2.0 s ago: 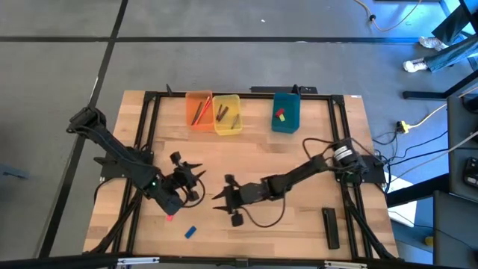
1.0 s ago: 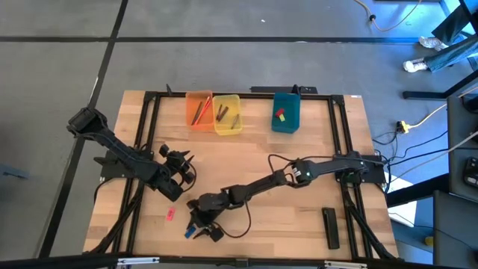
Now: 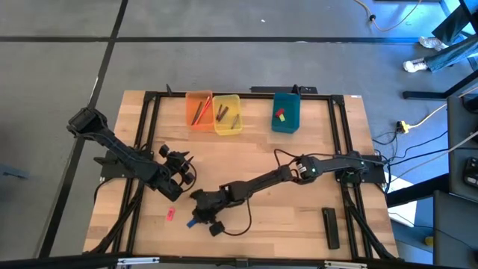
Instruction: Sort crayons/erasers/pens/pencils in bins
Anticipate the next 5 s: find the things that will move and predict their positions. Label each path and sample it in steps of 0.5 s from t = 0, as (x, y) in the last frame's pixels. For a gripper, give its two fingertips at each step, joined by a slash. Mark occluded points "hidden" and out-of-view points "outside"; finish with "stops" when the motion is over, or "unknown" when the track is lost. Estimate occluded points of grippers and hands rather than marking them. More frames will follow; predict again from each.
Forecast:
blue eraser: (193, 222) (199, 215) hidden hidden hidden (206, 202) (204, 197) (201, 190) (202, 190) (202, 189) (199, 187)
robot's right gripper: (197, 218)/(196, 216) (205, 212)/(204, 210) (209, 208)/(208, 205) (211, 198)/(210, 197) (211, 206)/(208, 199) (210, 202)/(207, 195) (208, 197)/(208, 197) (200, 189)/(200, 189) (201, 193)/(199, 186) (202, 195)/(199, 184) (202, 185)/(202, 183)

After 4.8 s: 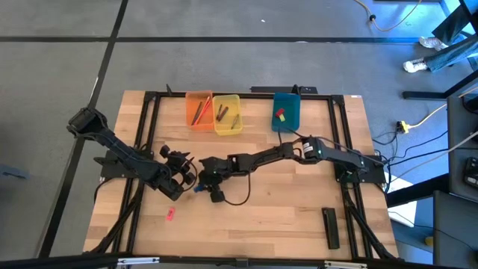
robot's left gripper: (191, 154)/(194, 158) (191, 154)/(194, 158) (191, 155)/(194, 159) (191, 158)/(194, 162) (196, 168)/(199, 173) (205, 189)/(206, 194) (197, 184)/(198, 189) (198, 181)/(199, 190) (197, 184)/(198, 189) (202, 186)/(202, 189) (219, 169)/(220, 173)
robot's right gripper: (203, 189)/(201, 184) (201, 184)/(201, 183) (199, 183)/(199, 182) (203, 181)/(203, 180) (221, 177)/(221, 176) (237, 184)/(237, 183) (234, 184)/(234, 183) (234, 184)/(234, 183) (234, 184)/(234, 184) (235, 185)/(235, 185) (250, 183)/(250, 182)

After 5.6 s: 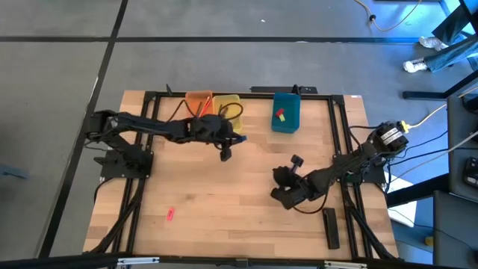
blue eraser: (240, 138) (258, 158) (256, 166) (257, 171) (258, 176) (262, 166) (275, 141) hidden hidden hidden hidden
robot's left gripper: (241, 139)/(241, 142) (257, 158)/(257, 160) (256, 166)/(255, 168) (256, 172)/(255, 174) (256, 174)/(255, 176) (261, 160)/(260, 167) (261, 156)/(261, 164) (262, 161)/(262, 170) (262, 160)/(262, 169) (254, 159)/(255, 168) (245, 163)/(247, 172)
robot's right gripper: (273, 169)/(273, 169) (271, 171)/(271, 170) (267, 174)/(268, 164) (257, 179)/(257, 171) (257, 177)/(257, 175) (261, 168)/(262, 166) (279, 145)/(280, 143) (286, 120)/(286, 119) (285, 117)/(287, 116) (280, 113)/(284, 108) (272, 125)/(275, 120)

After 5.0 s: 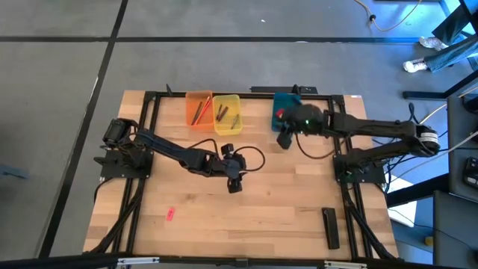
robot's left gripper: (245, 163)/(247, 172) (231, 170)/(233, 178) (206, 181)/(210, 189) (194, 201)/(198, 209) (190, 206)/(194, 215) (194, 210)/(195, 219) (170, 209)/(172, 218) (169, 205)/(174, 213) (163, 209)/(169, 215) (166, 210)/(172, 217) (166, 210)/(173, 217)
robot's right gripper: (272, 125)/(275, 120) (267, 155)/(269, 149) (256, 179)/(257, 173) (245, 192)/(245, 185) (240, 202)/(238, 195) stops

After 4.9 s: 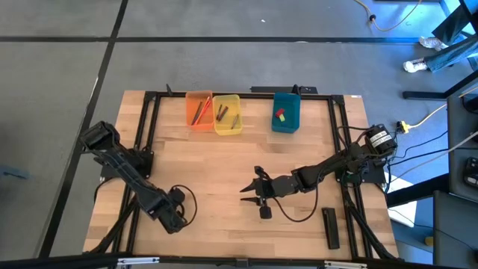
robot's left gripper: (169, 211)/(175, 218) (164, 211)/(171, 217) (165, 211)/(168, 215) (169, 207)/(172, 211) (182, 202)/(184, 207) (206, 206)/(207, 211) (222, 209)/(222, 214) (195, 205)/(197, 210) (169, 199)/(173, 207) (160, 208)/(165, 215) (161, 210)/(164, 215)
robot's right gripper: (241, 200)/(240, 193) (241, 200)/(240, 193) (241, 200)/(240, 193) (240, 197)/(240, 190) (240, 196)/(240, 189) (243, 205)/(241, 198) (245, 217)/(242, 211) (242, 213)/(239, 207) stops

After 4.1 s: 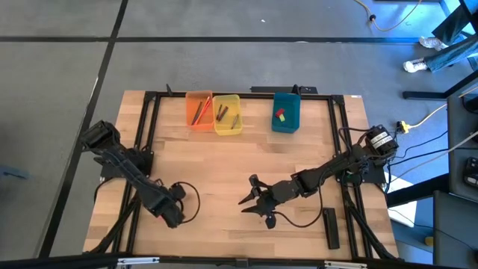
robot's left gripper: (166, 200)/(171, 209) (159, 208)/(164, 215) (163, 209)/(165, 214) (167, 208)/(169, 211) (180, 204)/(182, 207) (188, 202)/(189, 206) (164, 201)/(169, 209) (160, 204)/(165, 212) (161, 208)/(166, 216) (162, 209)/(166, 216) (165, 207)/(168, 211)

